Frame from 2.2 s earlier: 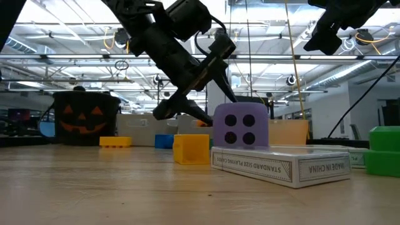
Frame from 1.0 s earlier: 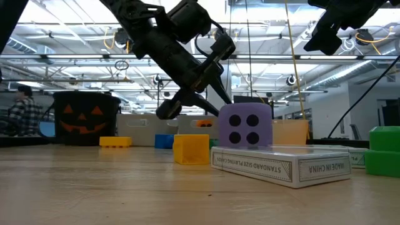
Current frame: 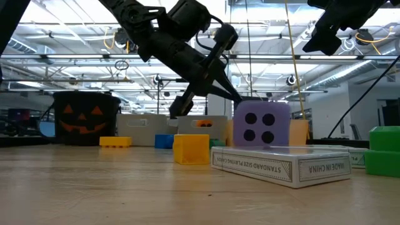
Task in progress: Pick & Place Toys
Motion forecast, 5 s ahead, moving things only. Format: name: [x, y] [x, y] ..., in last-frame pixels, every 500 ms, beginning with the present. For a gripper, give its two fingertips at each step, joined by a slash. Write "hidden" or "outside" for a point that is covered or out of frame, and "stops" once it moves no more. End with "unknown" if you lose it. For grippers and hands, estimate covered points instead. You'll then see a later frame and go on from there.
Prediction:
robot's left gripper: [240, 99]/[241, 98] [225, 116]/[234, 105] [216, 111]/[233, 84] [221, 92]/[235, 64] [233, 23]/outside [215, 38]/[229, 16] [228, 59]/[243, 33] [214, 75]/[233, 52] [219, 94]/[242, 72] [218, 100]/[241, 79] [221, 109]/[245, 87]
robot's right gripper: [314, 28]/[303, 50] [314, 28]/[303, 50] [314, 29]/[304, 50] [314, 29]/[303, 50] [312, 30]/[302, 51] [312, 28]/[303, 50] [312, 28]/[303, 50] [312, 28]/[303, 50] [319, 41]/[307, 61] [305, 97]/[300, 102] [288, 118]/[288, 118]

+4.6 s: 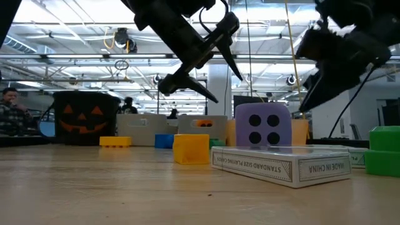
robot's left gripper: [219, 100]/[241, 78] [224, 110]/[247, 87] [226, 114]/[250, 91] [231, 120]/[254, 97] [227, 124]/[251, 103] [242, 133]/[265, 109] [244, 132]/[261, 113] [245, 130]/[257, 118] [246, 128]/[256, 117] [246, 127]/[255, 117] [245, 119]/[252, 112]
robot's right gripper: [303, 107]/[300, 110] [292, 123]/[292, 123] [283, 126]/[283, 126] [284, 126]/[284, 126] [285, 126]/[285, 126] [289, 128]/[289, 128] [288, 128]/[288, 128] stops

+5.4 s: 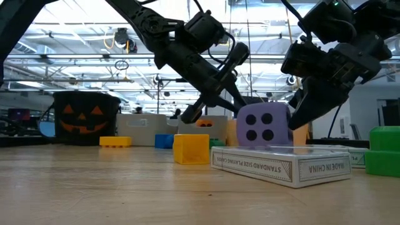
purple foam die: [264, 128] [266, 129] [267, 130] [262, 130] [257, 130] stops
robot's left gripper: [247, 114]/[249, 112] [248, 112]/[248, 112] [248, 111]/[248, 111] [239, 105]/[239, 105] [238, 103]/[238, 103] [234, 68]/[234, 68] [222, 36]/[223, 31] [218, 43]/[220, 36] [206, 57]/[209, 52] [202, 57]/[205, 51] [187, 66]/[190, 60]
robot's right gripper: [288, 127]/[288, 127] [289, 128]/[289, 128] [291, 130]/[291, 130] [295, 134]/[295, 134] [296, 134]/[296, 134] [301, 114]/[300, 117] [302, 87]/[293, 106] [285, 84]/[277, 105] [250, 29]/[248, 52] [248, 30]/[248, 52] [245, 36]/[243, 55]

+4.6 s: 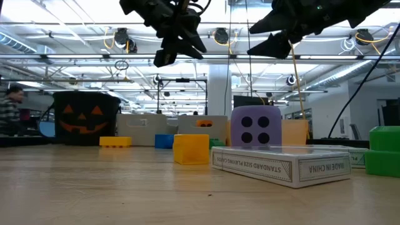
purple foam die: [256, 130] [256, 130] [256, 130] [256, 130] [257, 130] [258, 130] [251, 130] [244, 129] [244, 126] [239, 107] [226, 81]
robot's left gripper: [201, 58]/[204, 52] [183, 67]/[186, 62] [141, 54]/[142, 49] [137, 40]/[137, 36] [138, 40]/[138, 36] [138, 40]/[138, 36] [138, 40]/[138, 36] [138, 40]/[138, 36] [138, 40]/[138, 36] [138, 40]/[138, 36] [148, 41]/[149, 38]
robot's right gripper: [248, 31]/[248, 53] [246, 45]/[244, 62] [239, 63]/[243, 81] [244, 100]/[248, 107] [255, 104]/[256, 112] [264, 119]/[263, 125] [258, 118]/[256, 124] [245, 118]/[246, 126] [248, 118]/[248, 126] [244, 95]/[244, 106] [227, 52]/[235, 70]

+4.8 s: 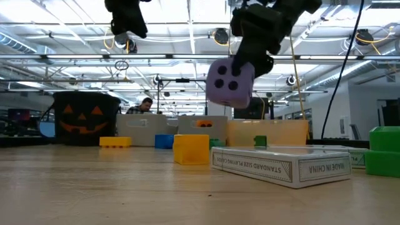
purple foam die: [230, 83] [221, 78] [212, 72] [206, 76] [201, 86] [201, 97] [203, 104] [203, 107] [205, 115] [207, 125] [207, 129]
robot's left gripper: [146, 38]/[147, 34] [148, 44]/[149, 40] [152, 42]/[153, 38] [151, 33]/[152, 28] [141, 9]/[141, 2] [155, 4]/outside stops
robot's right gripper: [232, 68]/[238, 85] [227, 36]/[236, 50] [222, 55]/[231, 64] [199, 71]/[206, 76] [201, 80]/[206, 86] [206, 93]/[210, 99] [208, 99]/[213, 103] [208, 99]/[211, 103] [212, 113]/[210, 113] [211, 118]/[210, 118] [213, 124]/[212, 124]

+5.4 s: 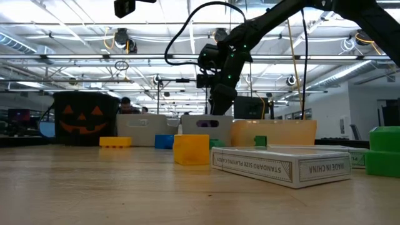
robot's left gripper: [156, 2]/outside [160, 34]/[162, 31] [153, 55]/[155, 53] [166, 70]/[168, 67] [171, 60]/[173, 56] [184, 24]/[185, 13] outside [131, 19]/outside [126, 61]/[135, 44] [154, 43]/[162, 20] [172, 20]/outside
robot's right gripper: [213, 123]/[212, 123] [213, 119]/[212, 120] [213, 119]/[213, 120] [211, 108]/[211, 109] [208, 64]/[210, 69] [204, 11]/[210, 33] outside/[213, 17] outside/[212, 37] outside/[210, 21] outside outside/[214, 1]

